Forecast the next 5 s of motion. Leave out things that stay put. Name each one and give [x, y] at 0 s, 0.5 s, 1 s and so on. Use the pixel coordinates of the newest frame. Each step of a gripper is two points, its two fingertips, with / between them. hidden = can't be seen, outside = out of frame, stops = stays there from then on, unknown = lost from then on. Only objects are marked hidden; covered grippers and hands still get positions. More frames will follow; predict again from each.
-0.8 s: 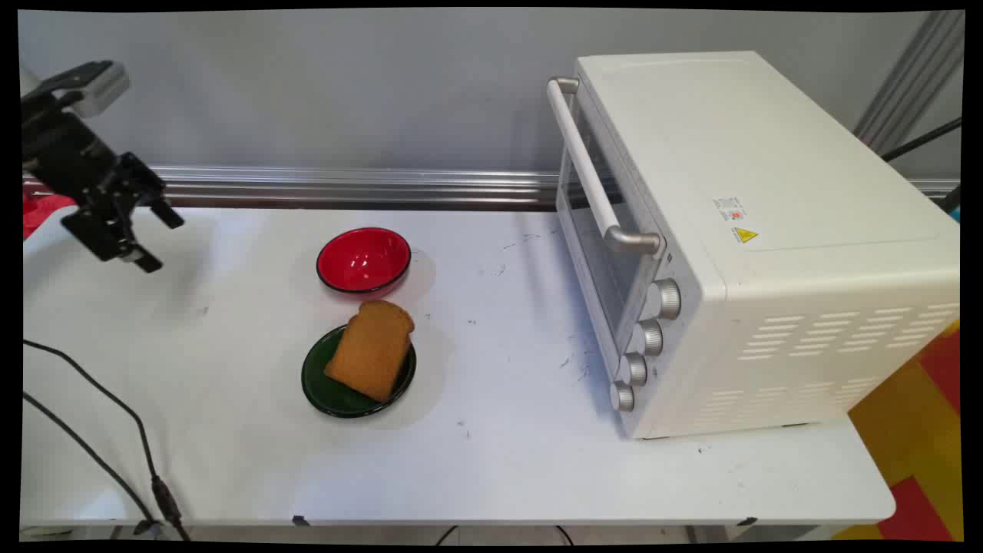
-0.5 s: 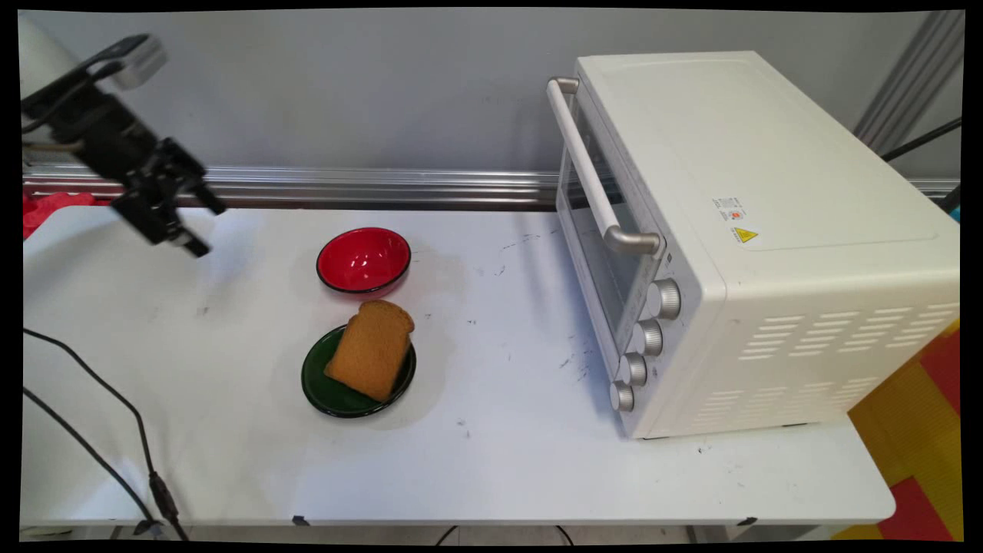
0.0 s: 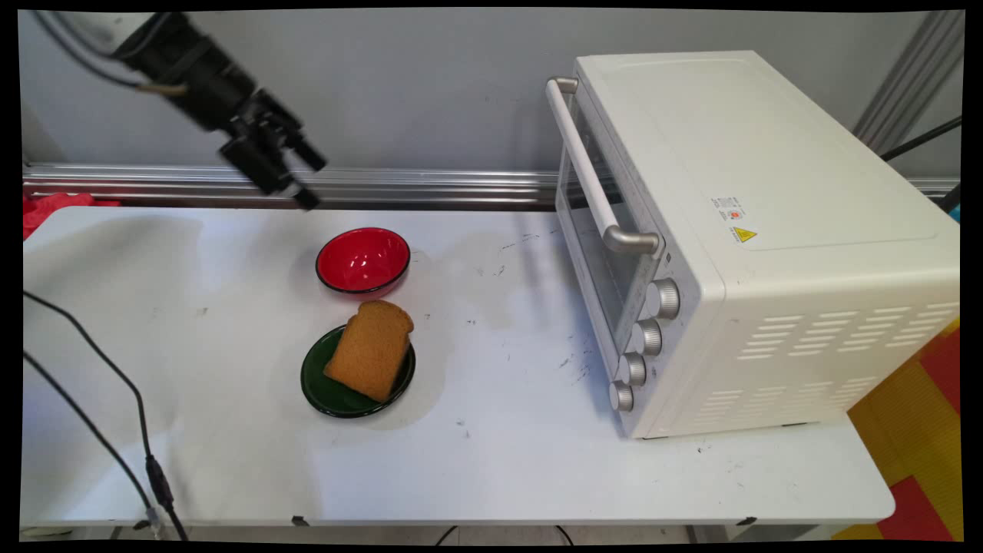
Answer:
white oven door with handle: [599, 212] [599, 212] [599, 212] [599, 212] [599, 212] [599, 212] [599, 212] [599, 212] [586, 214] [560, 223] [537, 236]
black robot gripper: [312, 204]/[321, 166] [418, 142]/[415, 103] [475, 112]/[468, 78] [528, 85]/[519, 57] [548, 84]/[538, 63] [580, 112]/[568, 89] [595, 134]/[584, 112] [601, 152]/[591, 131] [574, 165]/[566, 147] [527, 185]/[522, 168] [490, 210]/[486, 193]

